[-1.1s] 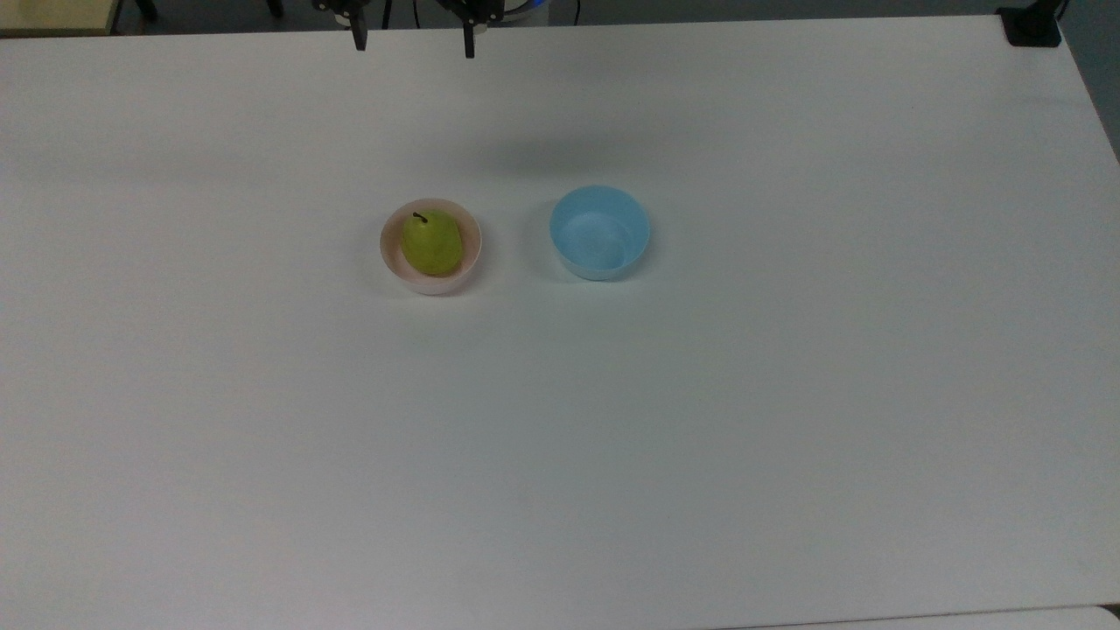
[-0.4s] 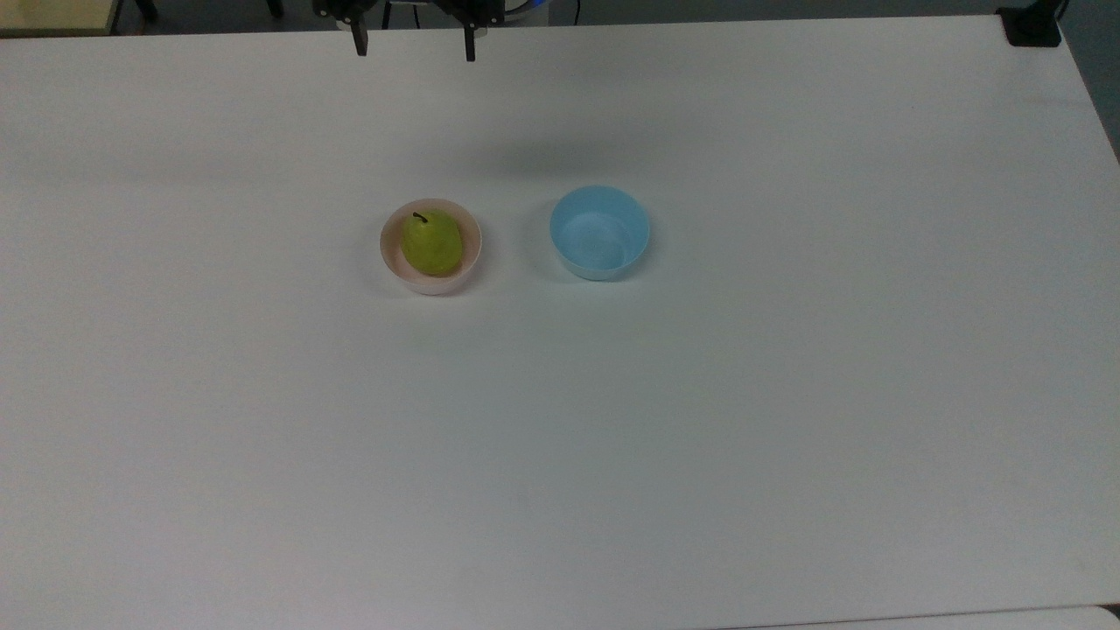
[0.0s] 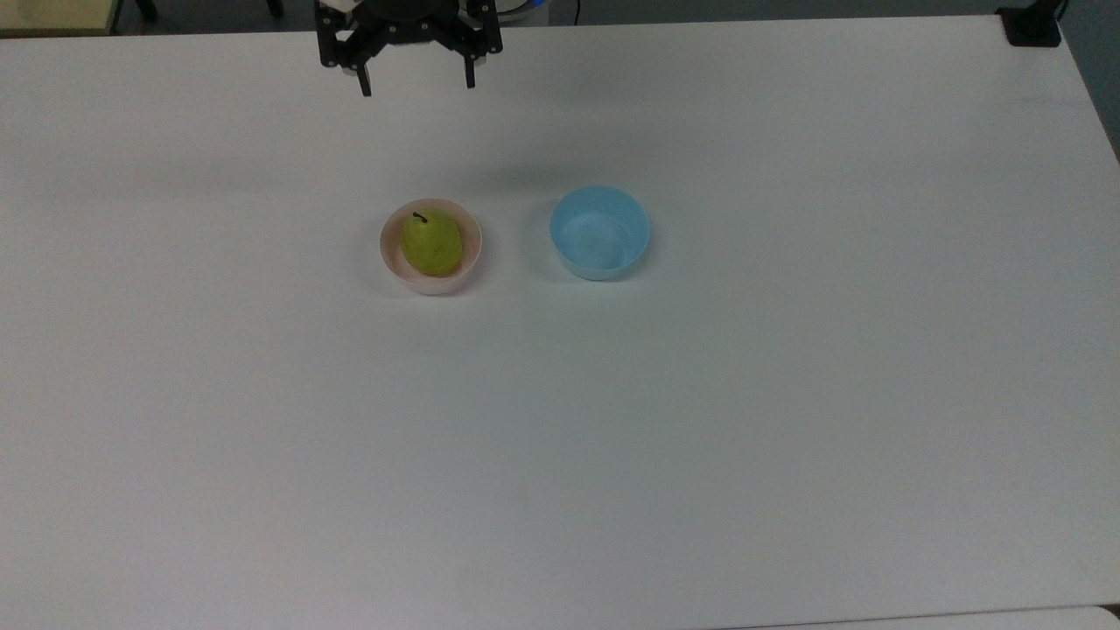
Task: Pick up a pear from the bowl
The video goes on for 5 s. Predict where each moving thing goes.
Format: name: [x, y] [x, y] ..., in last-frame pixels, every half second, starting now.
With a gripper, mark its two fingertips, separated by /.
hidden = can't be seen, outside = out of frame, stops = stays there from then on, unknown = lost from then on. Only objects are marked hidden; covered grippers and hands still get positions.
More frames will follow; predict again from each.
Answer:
green pear: [432, 243] [432, 243] [432, 243] [432, 243] [431, 243] [426, 242] [382, 210] [308, 182] [236, 224] [232, 265] [229, 268]
gripper: [373, 90]/[466, 80] [391, 164]/[475, 152] [404, 212]/[476, 201] [403, 237]/[470, 226] [404, 248]/[460, 239] [406, 248]/[454, 240] [387, 208]/[441, 204] [274, 174]/[332, 173] [212, 239]/[266, 239] [208, 271]/[263, 271] [203, 244]/[289, 244]

